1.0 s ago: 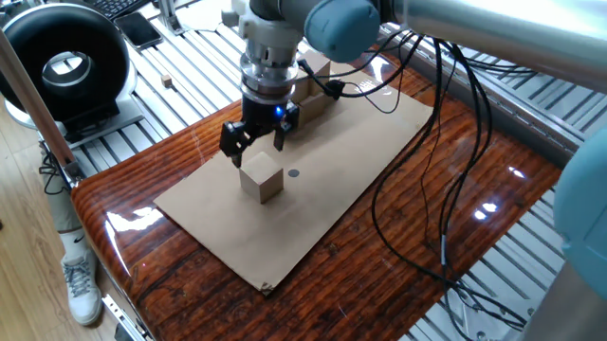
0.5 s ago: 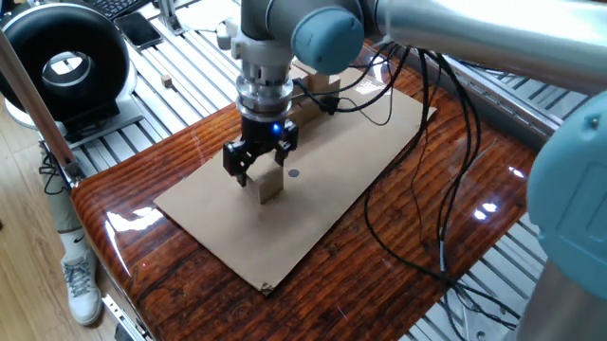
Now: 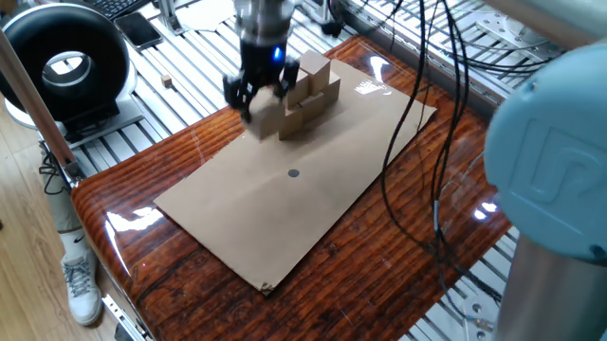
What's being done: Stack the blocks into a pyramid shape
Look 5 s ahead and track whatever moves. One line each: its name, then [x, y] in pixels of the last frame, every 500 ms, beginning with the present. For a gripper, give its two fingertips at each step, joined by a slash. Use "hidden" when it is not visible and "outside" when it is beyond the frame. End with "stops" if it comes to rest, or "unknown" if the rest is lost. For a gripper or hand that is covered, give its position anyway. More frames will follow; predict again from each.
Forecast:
wooden cube block: [264, 115] [286, 84] [286, 84] [286, 84] [301, 59] stops
gripper: [260, 119]/[264, 117] [282, 88]/[284, 87] [296, 68]/[298, 66] [295, 58]/[295, 57] [289, 58]/[289, 58] [292, 62]/[293, 62] [298, 62]/[299, 61] [288, 66]/[305, 57] [284, 65]/[308, 49] stops

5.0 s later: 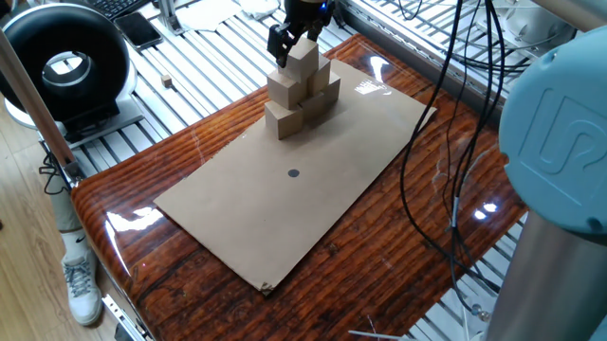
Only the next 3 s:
gripper: [281, 65]/[309, 47] [284, 63]/[310, 44] [284, 62]/[310, 42] [284, 62]/[310, 42] [284, 62]/[310, 43] [291, 58]/[316, 38] [284, 64]/[303, 53]

